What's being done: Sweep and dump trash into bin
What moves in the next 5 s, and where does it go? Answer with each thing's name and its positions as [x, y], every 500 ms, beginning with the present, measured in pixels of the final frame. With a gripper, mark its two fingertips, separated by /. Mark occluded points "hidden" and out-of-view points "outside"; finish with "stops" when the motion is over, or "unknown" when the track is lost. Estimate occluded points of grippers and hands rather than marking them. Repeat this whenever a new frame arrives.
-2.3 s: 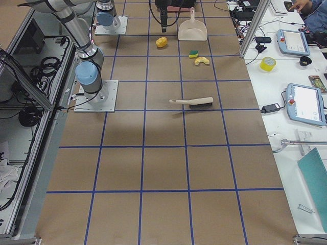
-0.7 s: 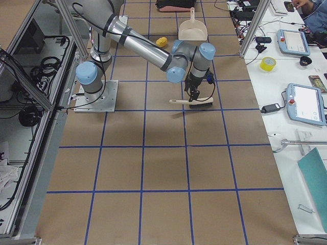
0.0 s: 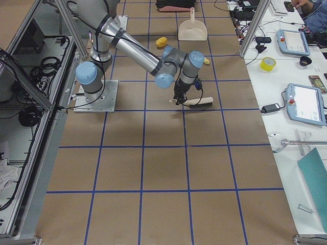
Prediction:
cream hand brush with black bristles: [193, 103] [196, 93] [198, 82] [197, 72] [196, 62] [191, 53] [185, 45] [183, 38] [185, 33] [189, 28] [187, 27]
yellow potato-shaped lump: [161, 42] [161, 42] [161, 42] [161, 42] [161, 42] [161, 42] [161, 42] [161, 37] stops
green and yellow sponge: hidden hidden hidden hidden [194, 54] [188, 48] [181, 42] [177, 37] [175, 35] stops
robot's left gripper: outside/[181, 0] outside/[187, 3] outside/[190, 3] [200, 4]/[190, 5] [197, 11]/[188, 11] [196, 15]/[187, 15] [193, 16]/[189, 16] stops
robot's right gripper: [175, 99]/[177, 105] [177, 99]/[178, 103] [181, 80]/[182, 83] [183, 68]/[184, 70] [181, 61]/[182, 63] [176, 54]/[176, 56] [169, 45]/[170, 47] [166, 36]/[166, 38] [169, 28]/[169, 30] [172, 22]/[172, 25] [171, 21]/[170, 24]

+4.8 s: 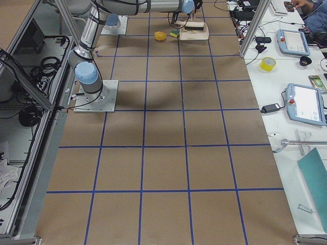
cream hand brush with black bristles: [191, 25] [181, 30] [170, 36] [165, 38] [164, 35] [163, 33] [164, 31] [171, 28] [177, 26] [174, 27] [170, 27]
beige dustpan: [194, 28] [191, 26] [188, 24] [185, 23] [183, 23] [180, 23] [179, 23] [179, 23] [179, 23] [175, 20] [172, 19]
yellow potato-shaped lump: [160, 36] [160, 36] [160, 36] [160, 35] [160, 32] [160, 30] [159, 29] stops
green and yellow sponge: [175, 34] [174, 33] [173, 33] [172, 32] [170, 32] [169, 31] [169, 30] [172, 27] [174, 24] [173, 22] [171, 20]
pale yellow croissant: hidden hidden hidden [182, 23] [179, 23] [177, 24] [176, 24] [176, 23] [177, 22] [175, 20] [171, 18]
robot's left gripper: [194, 14]/[190, 14] [194, 13]/[190, 12] [194, 9]/[190, 9] [188, 10]/[184, 10] [185, 11]/[181, 10] [183, 11]/[180, 11] [183, 11]/[180, 11] [183, 11]/[180, 11] [184, 11]/[181, 10] [183, 7]/[180, 6] [176, 6]/[173, 6]
robot's right gripper: [173, 21]/[172, 24] [165, 24]/[165, 26] [156, 33]/[156, 35] [144, 32]/[143, 33] [136, 30]/[134, 32] [142, 28]/[140, 30] [152, 25]/[151, 27] [159, 23]/[158, 25] [164, 21]/[163, 23] [160, 19]/[160, 21] [154, 23]/[153, 25]

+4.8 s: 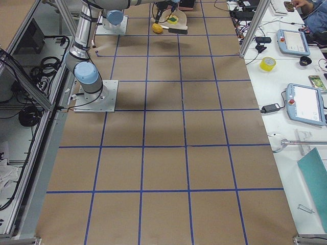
cream hand brush with black bristles: [172, 27] [167, 27] [163, 26] [159, 25] [162, 19] [167, 16] [173, 19] [186, 44] [195, 69] [196, 91] [196, 100]
beige dustpan: [173, 18] [169, 19] [165, 19] [162, 20] [162, 20] [163, 21] [164, 21] [167, 11] [168, 5] hidden hidden
yellow potato-shaped lump: [157, 28] [156, 27] [155, 27] [154, 26] [155, 24] [156, 23] [158, 22] [162, 12] [164, 5] hidden hidden
green and yellow sponge: [172, 20] [168, 21] [165, 21] [162, 21] [163, 22] [163, 22] [164, 21] [169, 12] [173, 6] hidden hidden
pale yellow croissant: [173, 18] [169, 19] [164, 19] [161, 19] [161, 20] [162, 20] [162, 19] [167, 10] [170, 4] hidden hidden
robot's left gripper: [179, 6]/[176, 5] [172, 7]/[168, 6] [168, 7]/[164, 6] [167, 7]/[164, 6] [168, 6]/[164, 6] [168, 7]/[165, 6] [168, 8]/[165, 8] [170, 4]/[167, 4] outside outside outside
robot's right gripper: [157, 21]/[156, 23] [148, 24]/[147, 26] [141, 25]/[140, 27] [145, 21]/[144, 23] [149, 16]/[148, 18] [150, 10]/[149, 12] [155, 13]/[154, 15] [169, 35]/[168, 37] [178, 70]/[178, 73] [179, 92]/[179, 95] [176, 96]/[176, 99]

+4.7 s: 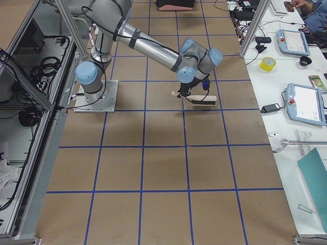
robot's left gripper: outside outside outside outside outside outside outside outside outside [196, 13]/[192, 13] [198, 20]/[194, 20]
robot's right gripper: [178, 94]/[178, 97] [176, 97]/[176, 100] [176, 98]/[176, 101] [177, 96]/[178, 103] [184, 89]/[186, 99] [187, 70]/[188, 81] [181, 41]/[183, 51] [174, 27]/[175, 37] [175, 23]/[176, 33] stops

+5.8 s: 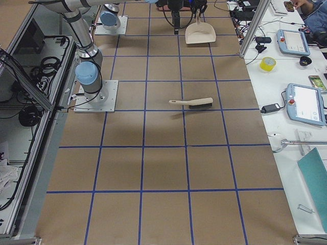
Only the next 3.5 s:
beige dustpan: [200, 32] [194, 31] stops
robot's left gripper: [199, 19]/[195, 19] [195, 16]/[192, 16] [195, 17]/[190, 16] [200, 11]/[189, 12] [200, 3]/[191, 6] outside outside outside

